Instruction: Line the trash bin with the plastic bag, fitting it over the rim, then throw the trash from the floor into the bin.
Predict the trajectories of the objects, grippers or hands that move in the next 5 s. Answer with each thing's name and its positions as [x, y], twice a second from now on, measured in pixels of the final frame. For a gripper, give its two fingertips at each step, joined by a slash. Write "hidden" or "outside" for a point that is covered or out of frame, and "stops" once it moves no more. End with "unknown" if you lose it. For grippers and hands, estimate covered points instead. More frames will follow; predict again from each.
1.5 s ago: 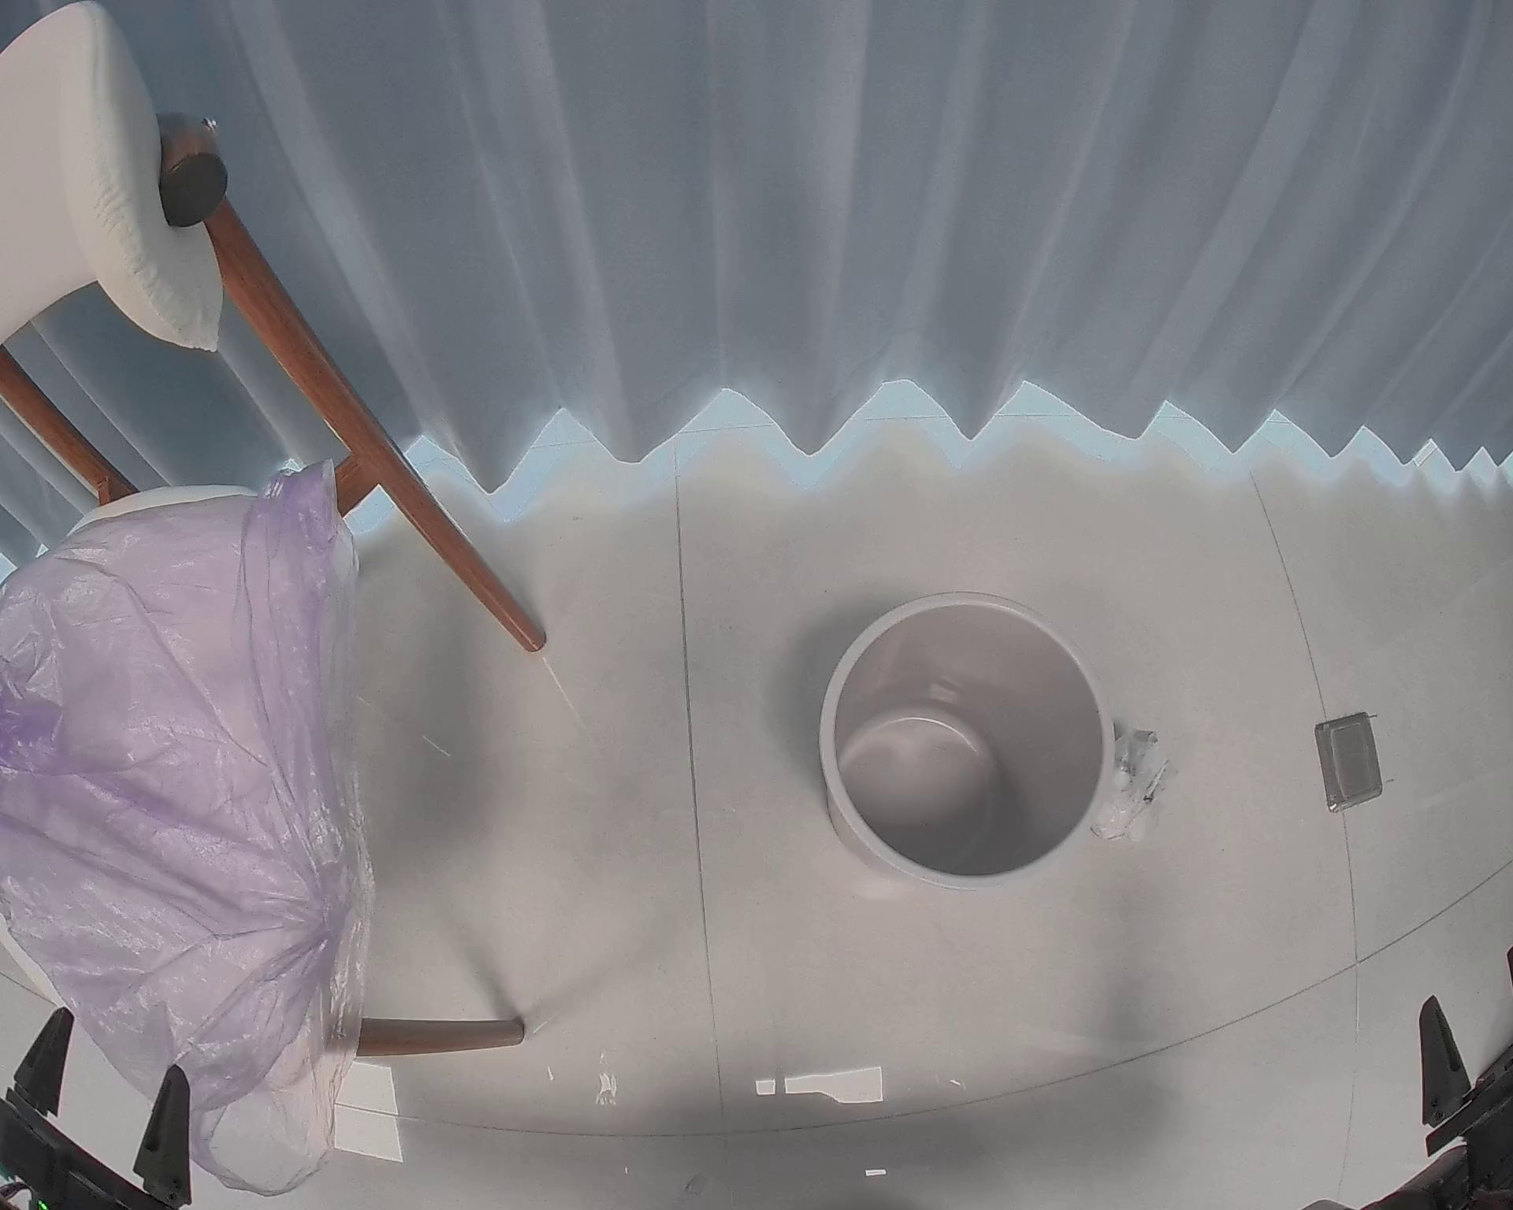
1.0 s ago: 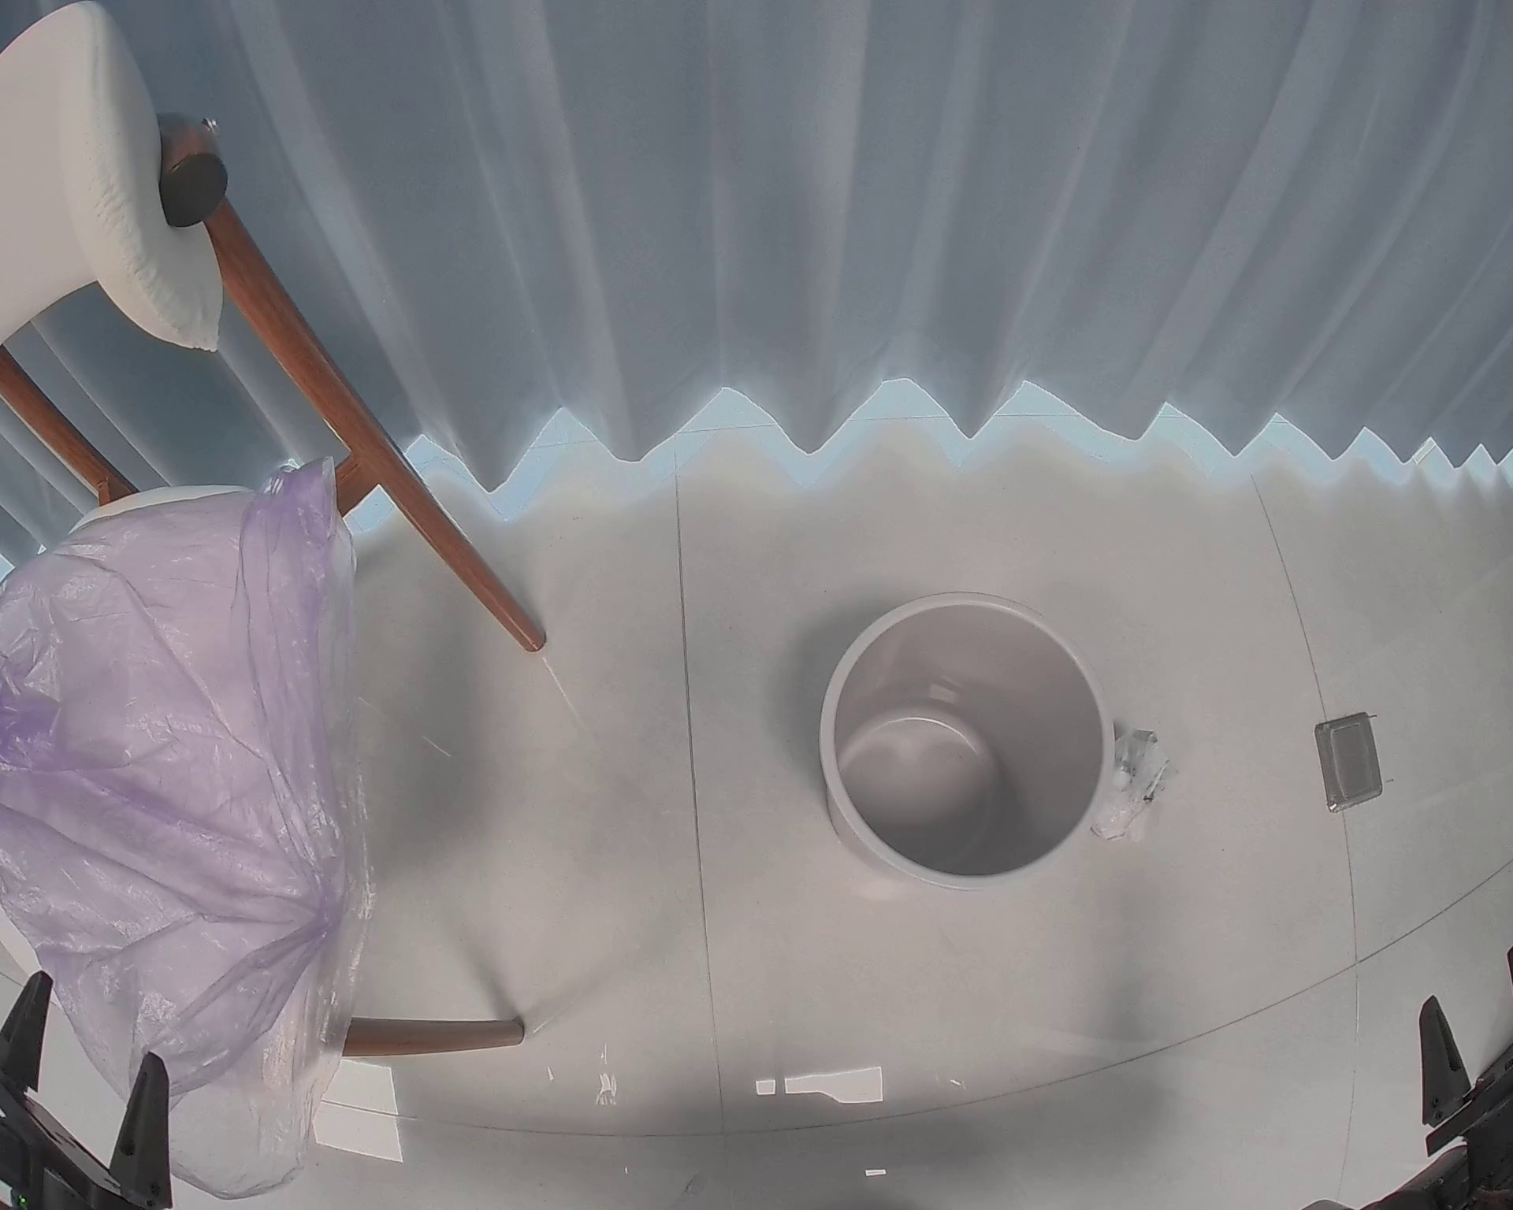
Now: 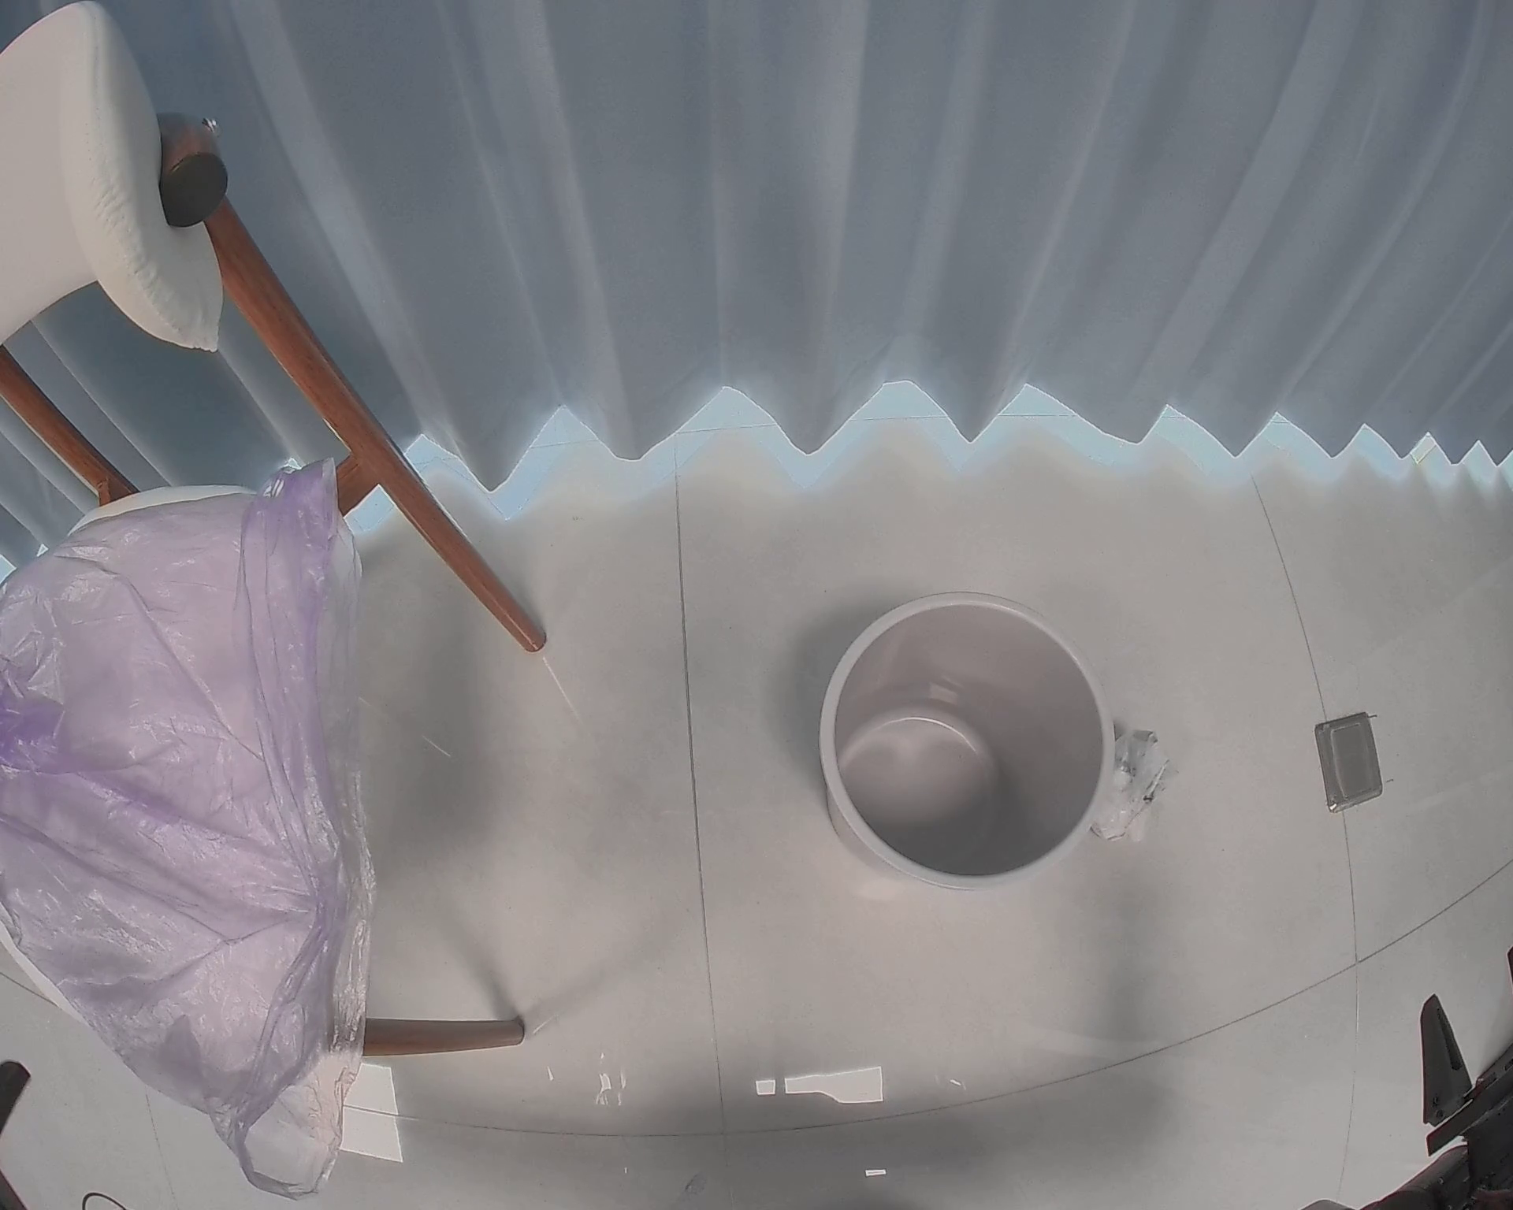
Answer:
robot's left gripper: [19, 1066]/outside [41, 921]/[156, 1125] [174, 924]/[277, 1168] [190, 808]/[306, 1003] [208, 768]/[334, 931] [219, 728]/[368, 824] [238, 764]/[402, 856] [269, 813]/[428, 913] [259, 805]/[409, 907] [322, 846]/[330, 851] [348, 846]/[355, 852]

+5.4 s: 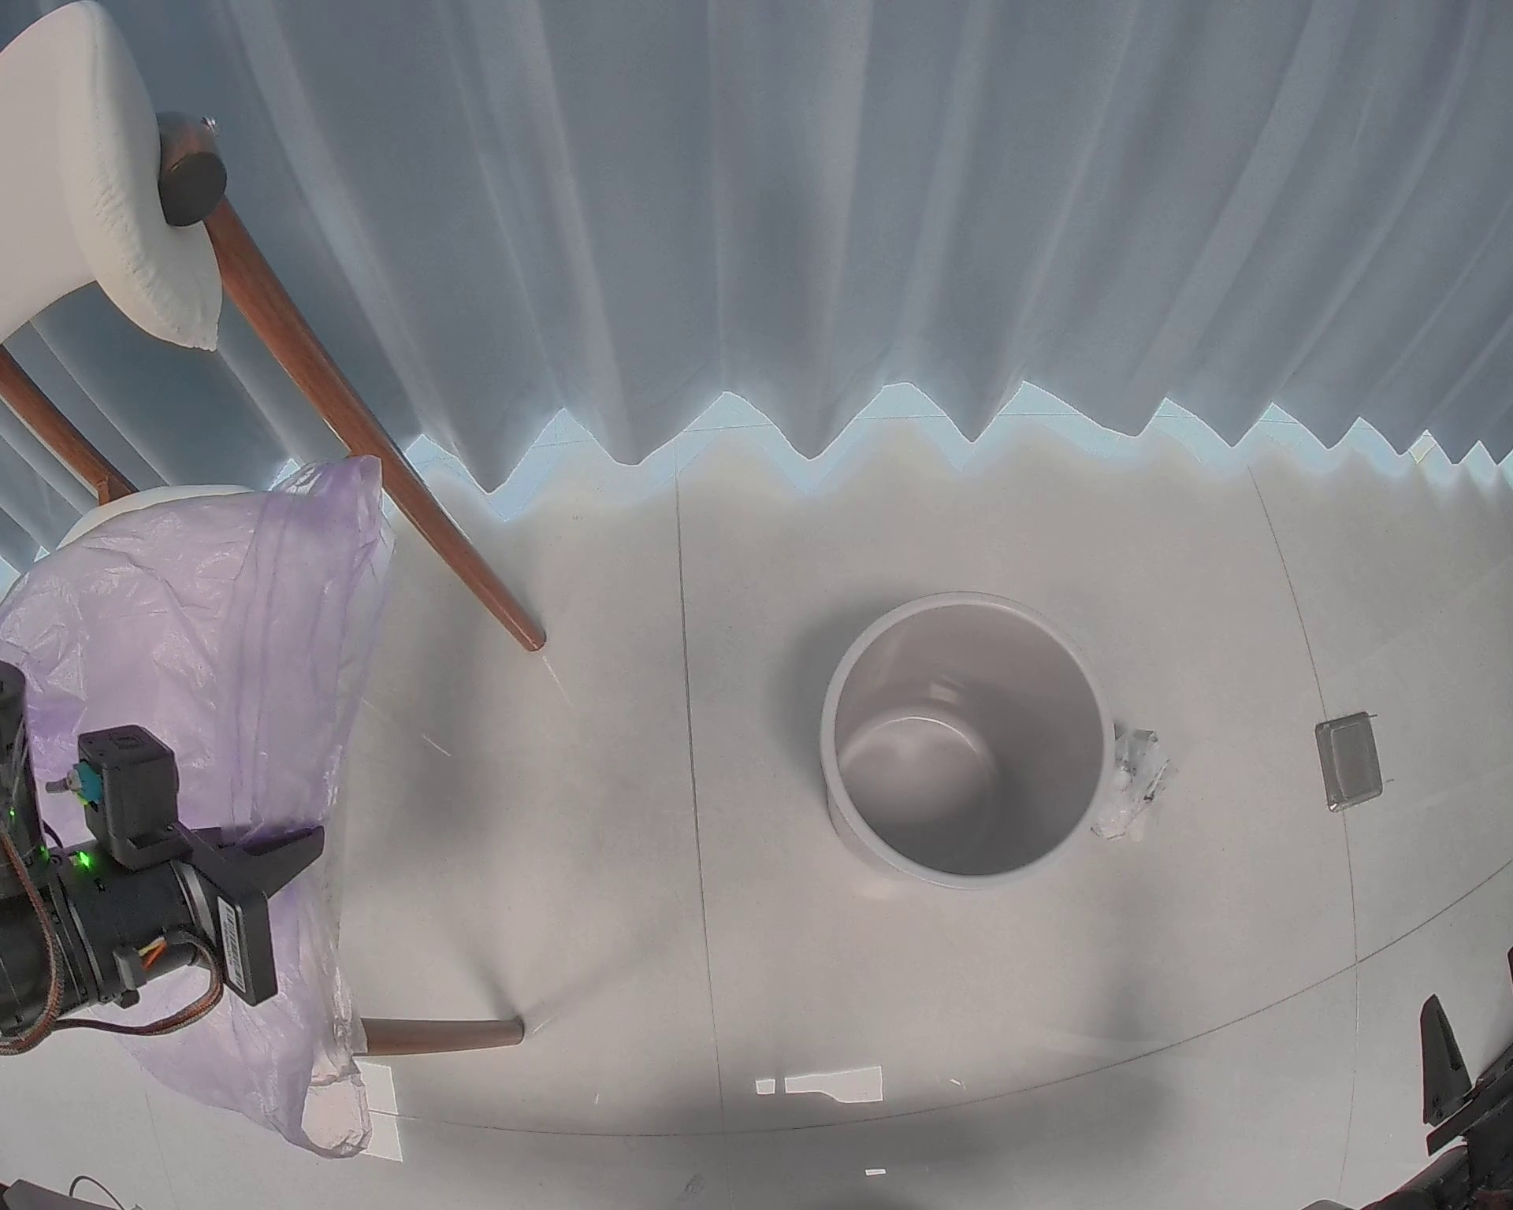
purple plastic bag: [184, 794] [215, 797] [251, 797] [312, 789] [413, 791] [520, 789] [657, 778] [853, 753] [996, 742] [1022, 746] [983, 723]
robot's left gripper: [313, 832]/[320, 836] [345, 875]/[350, 880] [369, 855]/[370, 858] [439, 762]/[440, 765] [572, 684]/[574, 685] [754, 615]/[758, 615] [922, 566]/[927, 566] [1066, 591]/[1073, 592] [1076, 507]/[1082, 506] [1060, 516]/[1065, 514] [1010, 493]/[1015, 492]

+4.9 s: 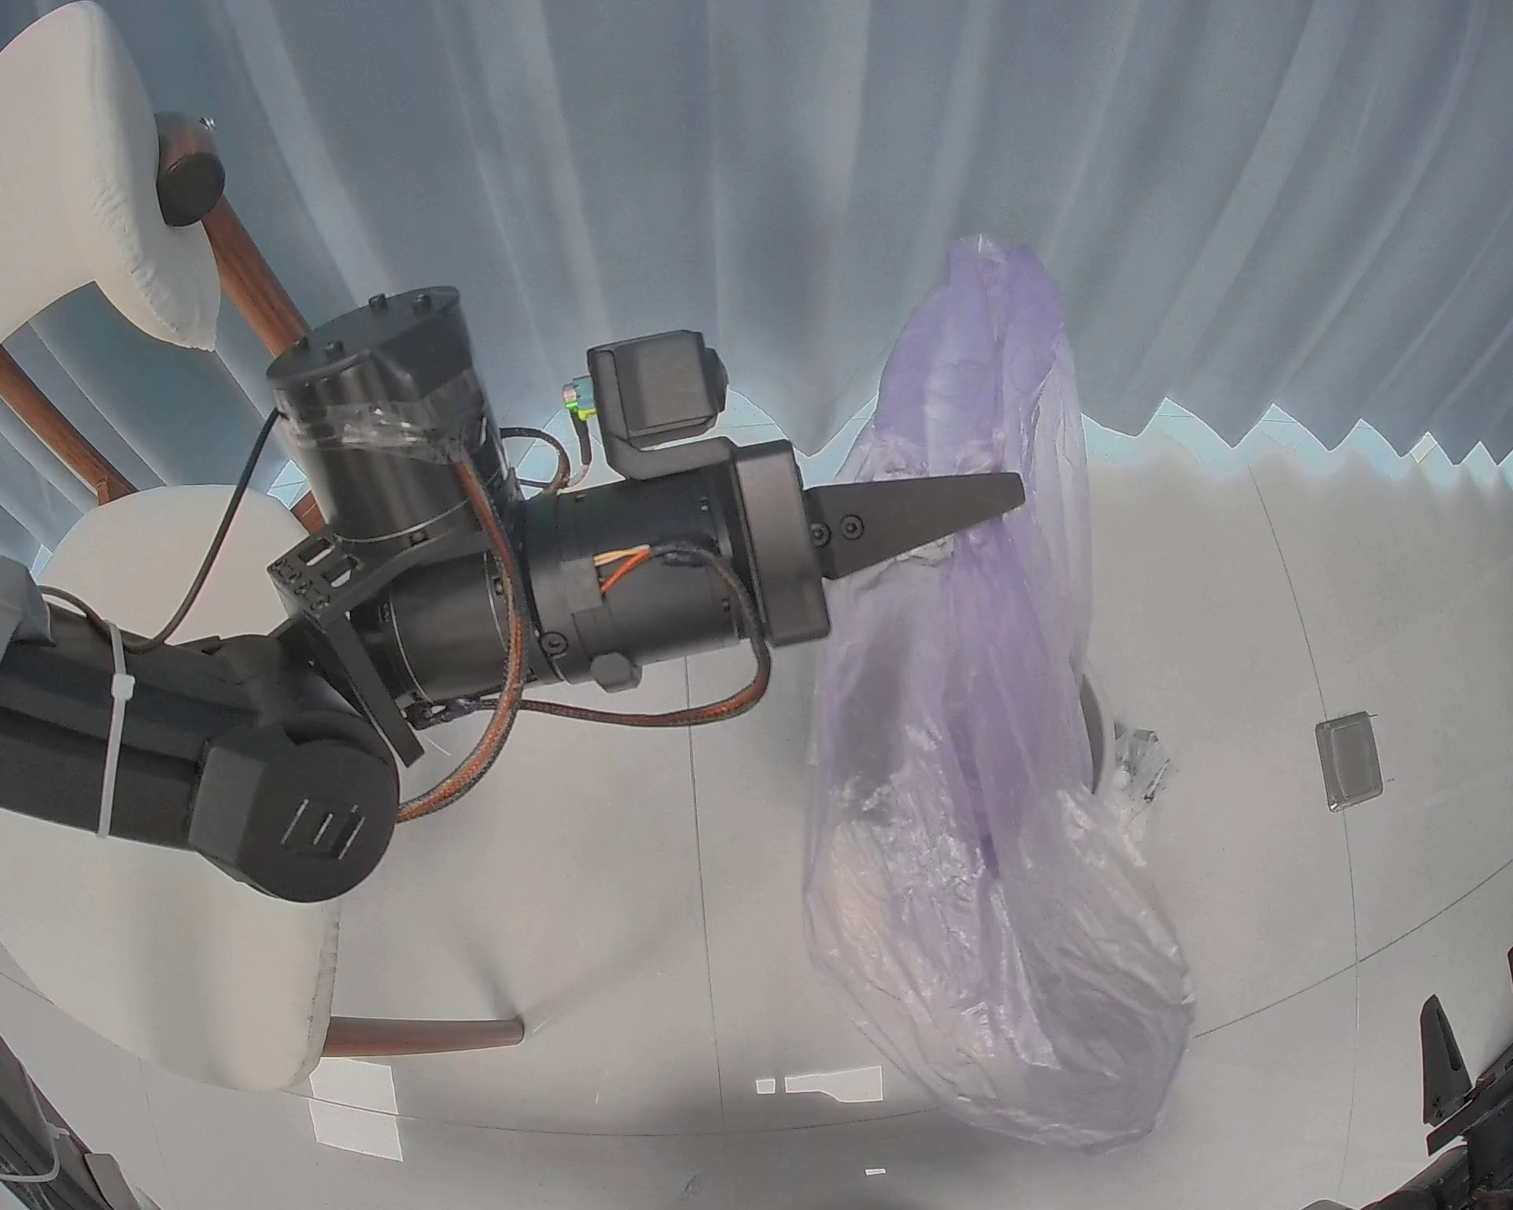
purple plastic bag: [983, 728] [983, 690] [1010, 694] [994, 703] [979, 711] [930, 759] [865, 795] [828, 819] [782, 820] stops
robot's left gripper: [1008, 486]/[1013, 486] [1039, 524]/[1044, 525] [1063, 524]/[1068, 522] [1055, 513]/[1060, 511] [1016, 544]/[1022, 544] [981, 679]/[987, 679] [862, 804]/[867, 806] [807, 832]/[813, 834] [716, 860]/[722, 862] [743, 854]/[749, 856] [754, 863]/[760, 865]
robot's right gripper: [1433, 1004]/[1511, 958] [1433, 1004]/[1511, 958] [1433, 1004]/[1511, 958] [1433, 1004]/[1511, 958] [1433, 1004]/[1511, 958] [1433, 1004]/[1511, 958] [1433, 1004]/[1511, 958] [1433, 1004]/[1511, 958] [1432, 1004]/[1510, 959] [1460, 956]/outside [1354, 806]/[1395, 822]

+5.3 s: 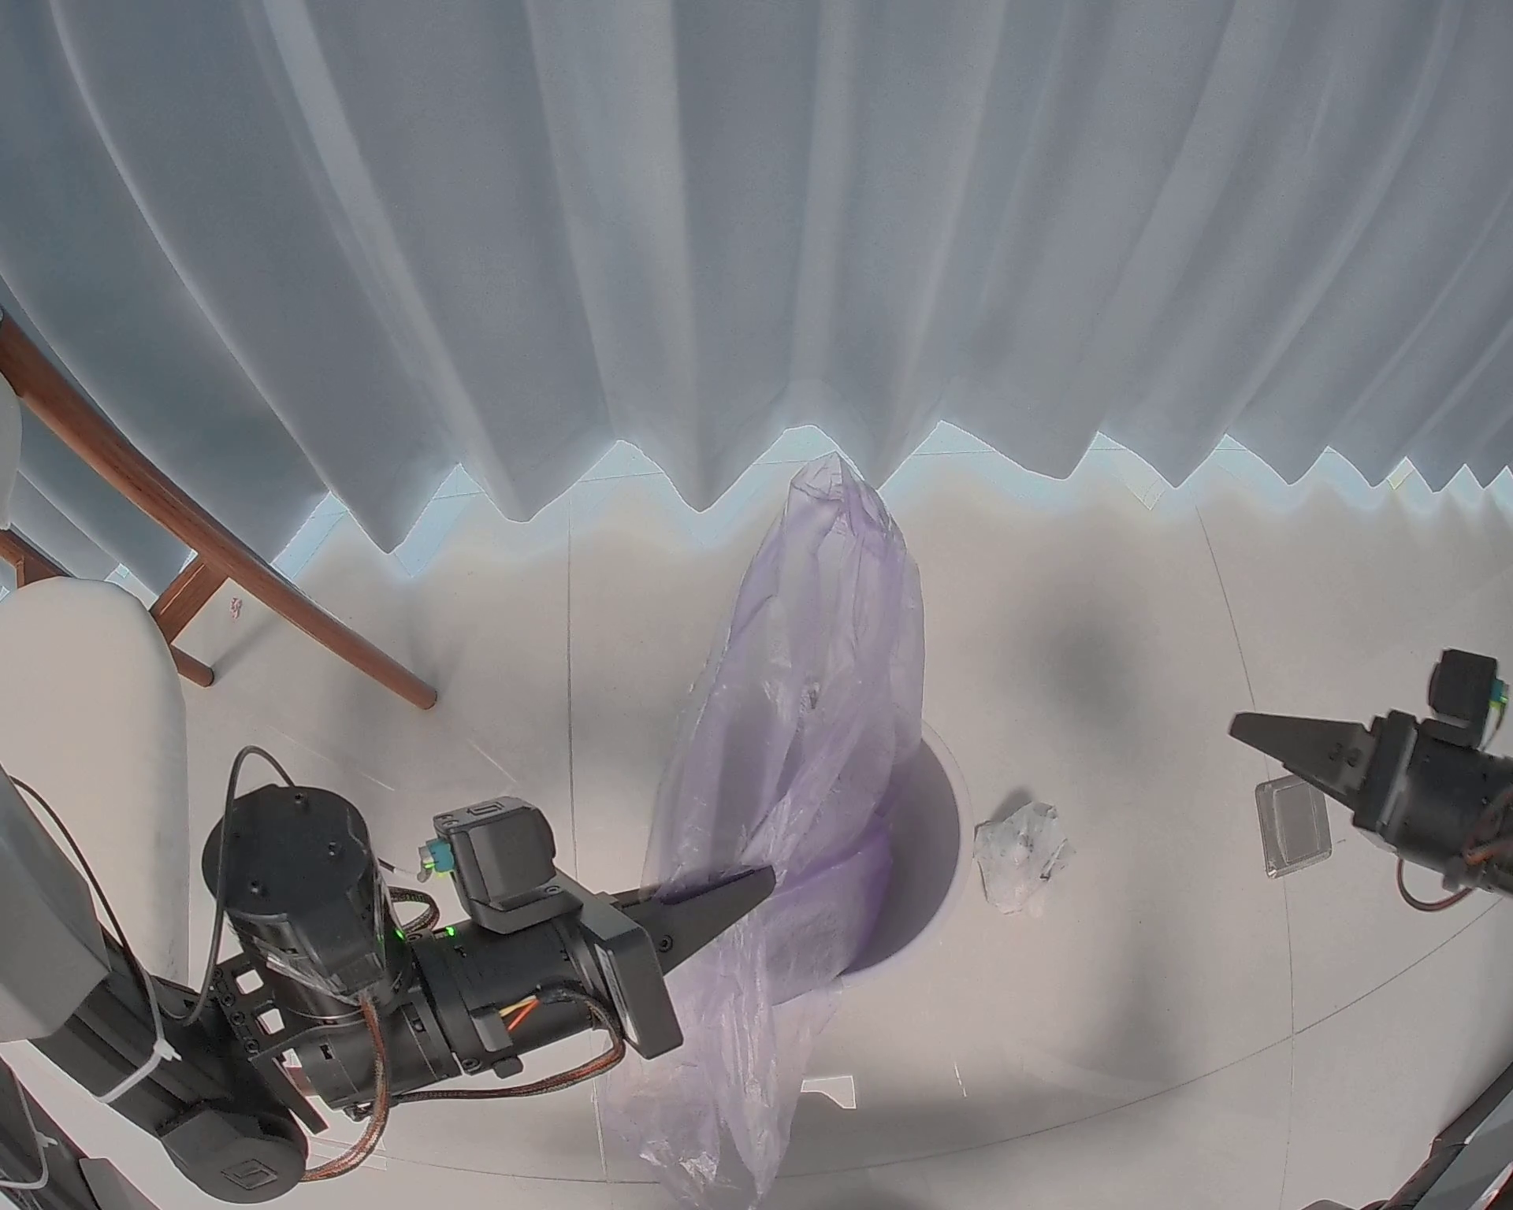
purple plastic bag: [771, 827] [768, 825] [778, 827] [792, 839] [792, 841] [776, 853] [765, 859] [779, 841] [798, 826] [807, 805] [815, 788]
robot's left gripper: [762, 875]/[768, 877] [777, 883]/[783, 886] [788, 893]/[794, 896] [806, 912]/[812, 915] [800, 902]/[806, 905] [799, 834]/[804, 836] [797, 796]/[802, 797] [803, 785]/[808, 786] [833, 715]/[838, 715] [834, 716]/[839, 716] [851, 830]/[857, 831]
robot's right gripper: [1236, 728]/[1287, 766] [1093, 645]/[1159, 692] [1017, 592]/[1064, 625] [912, 577]/[915, 579] [876, 668]/[878, 669] [830, 823]/[832, 823] [902, 780]/[904, 781] [1035, 851]/[1037, 852] [964, 1066]/[967, 1063] [851, 1052]/[854, 1050] [822, 898]/[826, 898]

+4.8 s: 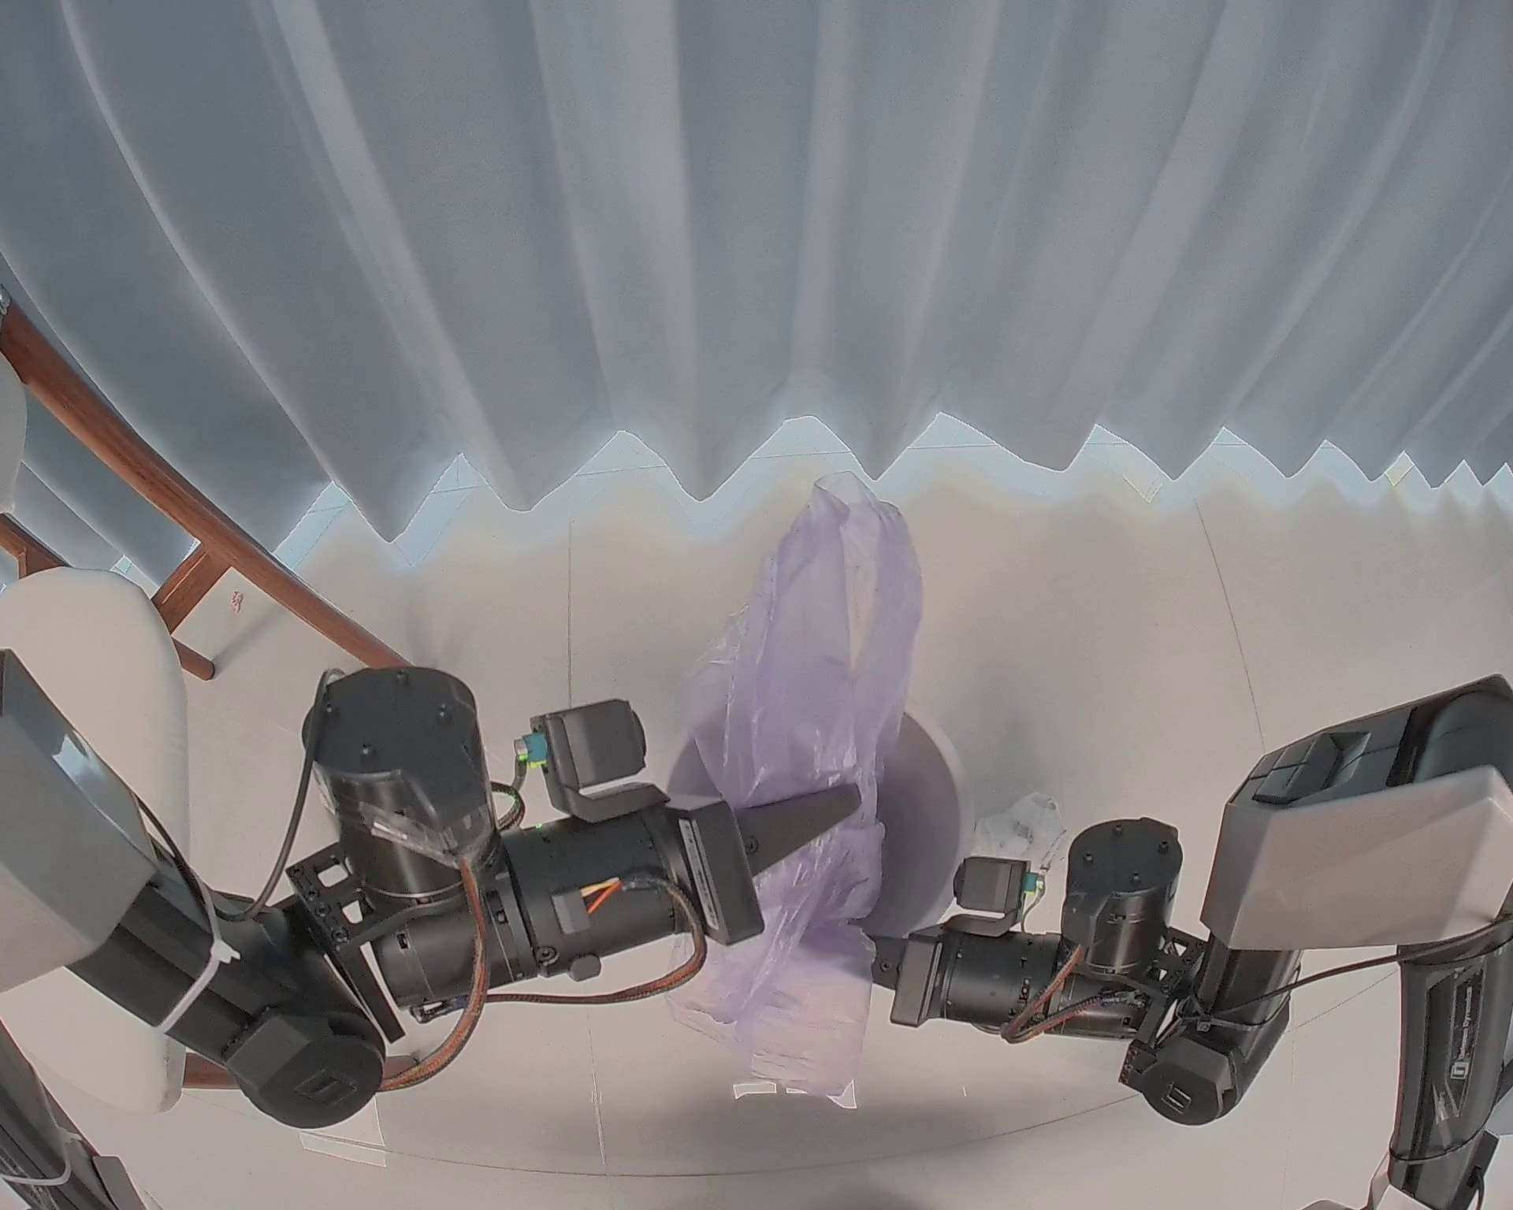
purple plastic bag: [801, 787] [835, 789] [820, 822] [818, 828] [816, 834] [827, 831] [839, 828] stops
robot's left gripper: [848, 799]/[854, 799] [851, 841]/[857, 842] [830, 869]/[836, 870] [814, 919]/[820, 919] [786, 866]/[793, 869] [814, 874]/[821, 878] [825, 883]/[832, 887] [826, 885]/[833, 889] [822, 884]/[829, 887] [820, 877]/[831, 883] [724, 844]/[877, 892]
robot's right gripper: [806, 945]/[809, 945] [868, 929]/[872, 929] [1000, 990]/[1003, 990] [1177, 777]/[1176, 783] [1186, 730]/[1186, 738] [1130, 728]/[1171, 788] [1041, 780]/[1138, 807] [991, 740]/[1095, 780] [978, 745]/[1083, 787] [999, 790]/[1011, 795] [1010, 786]/[1016, 788]

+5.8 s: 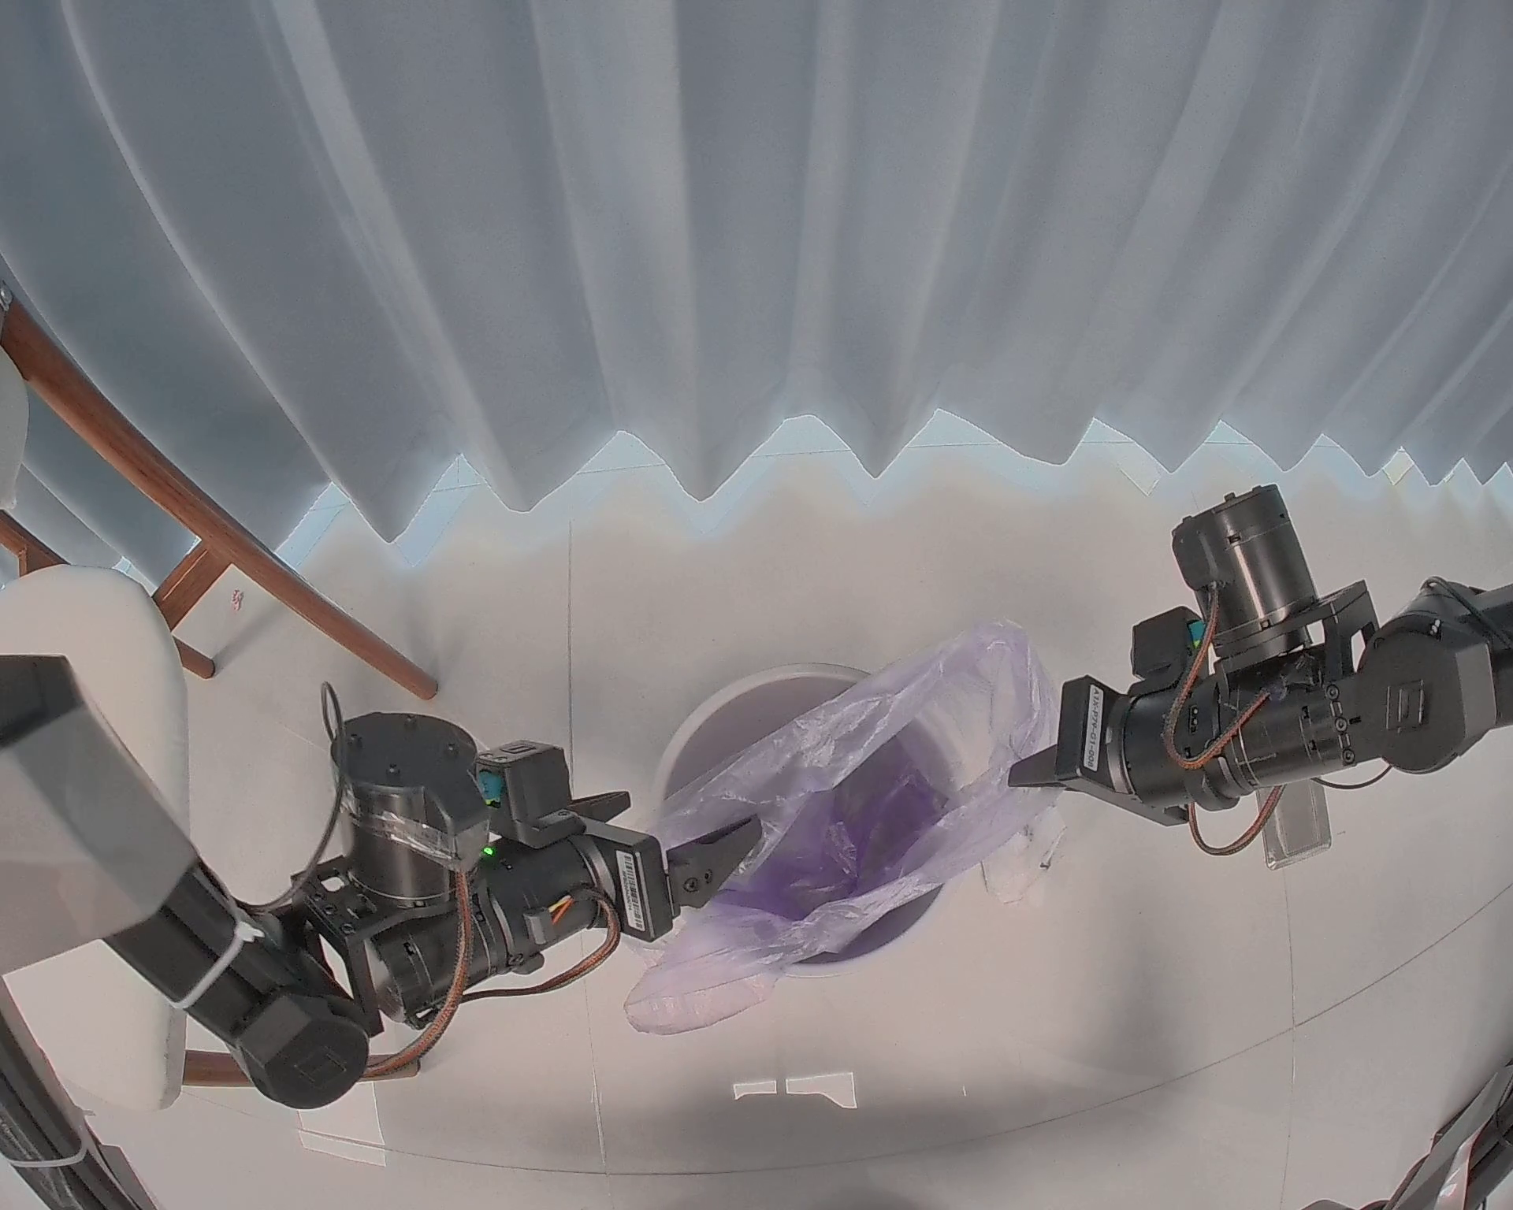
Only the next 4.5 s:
purple plastic bag: [851, 822] [837, 844] [835, 827] [825, 782] [819, 758] [820, 737] [823, 716] [814, 729] [827, 736] [827, 740]
robot's left gripper: [630, 799]/[753, 825] [586, 856]/[696, 890] [561, 846]/[670, 873] [610, 790]/[725, 781] [671, 702]/[690, 698] [713, 649]/[718, 648] [709, 640]/[714, 637] [711, 620]/[715, 617] [748, 603]/[753, 600] [753, 603]/[758, 600]
robot's right gripper: [1019, 784]/[1025, 786] [1025, 782]/[1031, 785] [1029, 748]/[1035, 750] [1036, 667]/[1041, 670] [1062, 633]/[1067, 636] [1066, 598]/[1070, 602] [1030, 566]/[1034, 569] [1024, 518]/[1088, 621] [963, 563]/[1039, 708] [861, 593]/[938, 728]

